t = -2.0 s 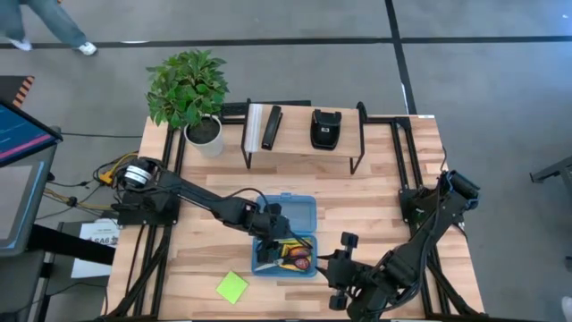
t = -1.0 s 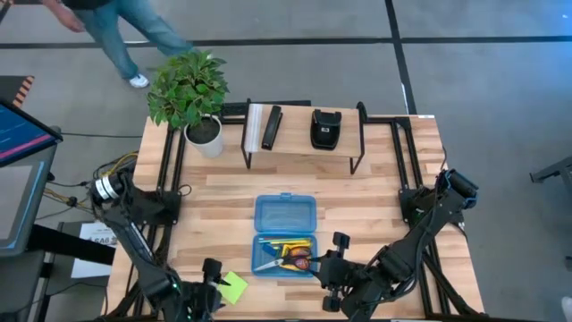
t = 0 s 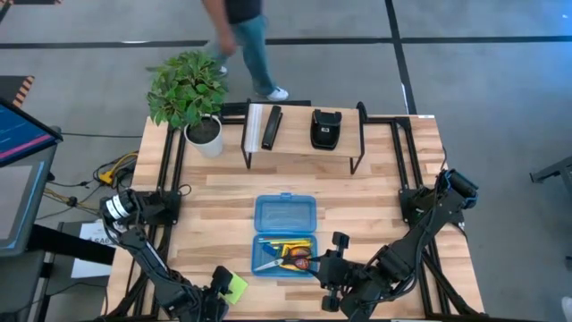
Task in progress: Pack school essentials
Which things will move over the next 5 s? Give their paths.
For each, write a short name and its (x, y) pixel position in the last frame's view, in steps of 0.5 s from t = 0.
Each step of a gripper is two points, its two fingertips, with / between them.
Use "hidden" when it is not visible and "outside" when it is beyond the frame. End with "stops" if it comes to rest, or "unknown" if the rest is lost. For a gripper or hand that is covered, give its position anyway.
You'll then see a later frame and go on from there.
green sticky note pad: (232, 287) (233, 286) (235, 284) (236, 285) (236, 285) (236, 285) (236, 285) (237, 285) (237, 285) (235, 284) (240, 277)
robot's left gripper: (233, 291)/(227, 301) (232, 290)/(228, 296) (230, 295)/(230, 295) (232, 298)/(232, 298) (236, 292)/(231, 302) (243, 283)/(234, 300) (242, 283)/(233, 299) (241, 282)/(234, 295) (238, 286)/(236, 290) (234, 290)/(233, 292) (242, 281)/(241, 284)

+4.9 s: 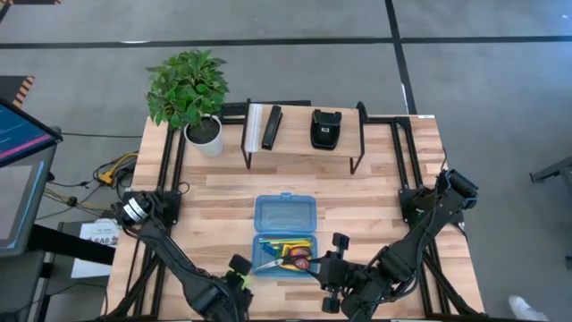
green sticky note pad: (235, 282) (261, 260) (272, 249) stops
robot's left gripper: (238, 283)/(237, 286) (266, 265)/(265, 267) (275, 252)/(272, 259) (271, 245)/(268, 257) (272, 242)/(269, 253) (265, 236)/(264, 248) (250, 223)/(251, 236) (245, 203)/(248, 214) (243, 199)/(246, 204) (253, 202)/(253, 202) (258, 204)/(258, 204)
robot's right gripper: (307, 271)/(309, 261) (307, 271)/(309, 261) (307, 271)/(309, 260) (307, 271)/(309, 260) (307, 271)/(309, 260) (314, 258)/(318, 249) (325, 237)/(327, 233) (330, 216)/(330, 215) (326, 216)/(326, 216) (322, 214)/(322, 214) (317, 209)/(317, 209)

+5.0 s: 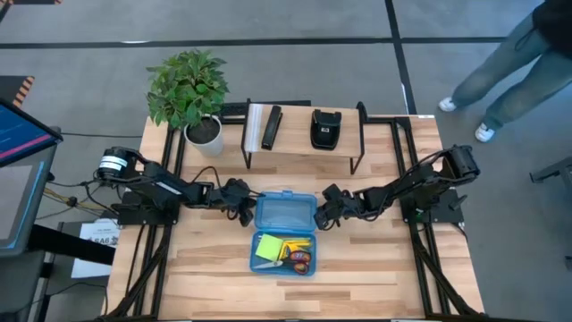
green sticky note pad: (269, 248) (269, 249) (268, 250) (267, 252) (259, 250) (257, 249) (259, 248) stops
blue plastic box with hinged lid: (284, 233) (284, 233) (283, 233) (282, 235) (275, 234) (273, 236) (274, 240) (275, 245) (274, 248) stops
robot's left gripper: (258, 204)/(258, 204) (258, 205)/(258, 205) (259, 205)/(259, 205) (261, 205)/(261, 205) (262, 201)/(262, 201) (255, 201)/(255, 201) (256, 201)/(256, 201) (259, 211)/(259, 211) (254, 228)/(254, 228) (252, 246)/(252, 246) (257, 260)/(257, 260)
robot's right gripper: (317, 209)/(317, 209) (316, 209)/(316, 209) (314, 209)/(315, 209) (310, 209)/(310, 209) (307, 210)/(307, 210) (304, 209)/(304, 209) (301, 209)/(301, 209) (299, 222)/(299, 222) (297, 237)/(297, 236) (279, 255)/(279, 255) (284, 263)/(284, 263)

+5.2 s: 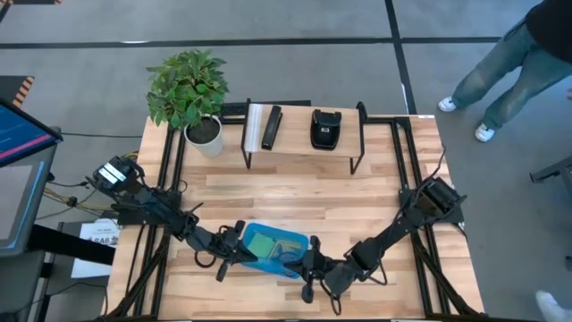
robot's left gripper: (258, 261)/(258, 261) (255, 261)/(255, 261) (254, 260)/(254, 260) (252, 260)/(252, 260) (241, 213)/(241, 213) (227, 176)/(227, 176) (208, 165)/(208, 165) (197, 164)/(197, 164) (209, 173)/(209, 173) (216, 191)/(216, 191) (219, 194)/(219, 194)
robot's right gripper: (285, 265)/(285, 265) (284, 267)/(284, 267) (287, 266)/(287, 265) (287, 265)/(287, 265) (302, 243)/(302, 242) (327, 218)/(327, 218) (351, 192)/(351, 192) (379, 177)/(379, 177) (375, 187)/(375, 187) (364, 192)/(364, 192) (360, 192)/(360, 192)

